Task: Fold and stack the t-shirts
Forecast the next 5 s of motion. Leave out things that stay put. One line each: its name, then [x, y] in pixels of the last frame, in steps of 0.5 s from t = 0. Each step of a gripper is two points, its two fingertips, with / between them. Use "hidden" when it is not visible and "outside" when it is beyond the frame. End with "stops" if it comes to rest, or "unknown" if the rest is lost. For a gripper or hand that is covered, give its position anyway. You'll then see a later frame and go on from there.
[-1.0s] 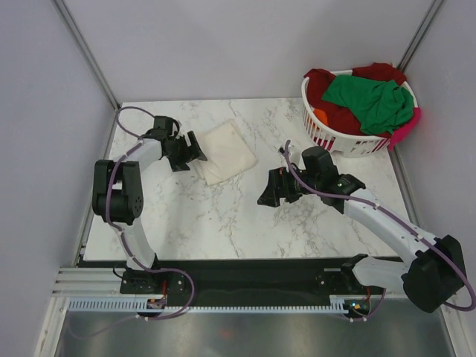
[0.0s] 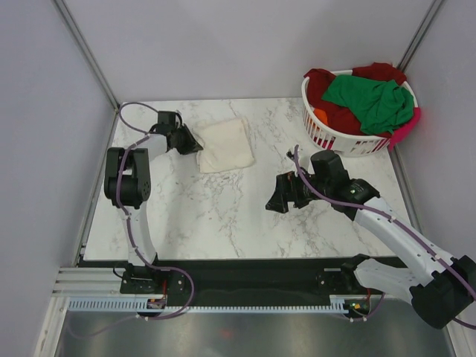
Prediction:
folded cream t-shirt: [225, 146] [171, 120] [135, 128] [135, 128] [132, 129] [130, 131] stops
robot's left gripper: [200, 148]/[201, 148] [144, 113]/[144, 113] [105, 129]/[123, 119] [121, 116]/[139, 107] [157, 125]/[171, 118] [156, 136]/[167, 129] [139, 142]/[151, 134] [139, 107]/[147, 100] [160, 120]/[165, 112] [169, 70]/[182, 59] [139, 135]/[165, 127]
robot's right gripper: [266, 206]/[283, 199] [266, 207]/[283, 199] [263, 210]/[280, 204] [263, 210]/[280, 204] [264, 209]/[281, 203] [264, 208]/[281, 202] [264, 208]/[281, 201] [264, 209]/[281, 202] [263, 212]/[281, 207] [260, 181]/[279, 175] [287, 163]/[308, 158]

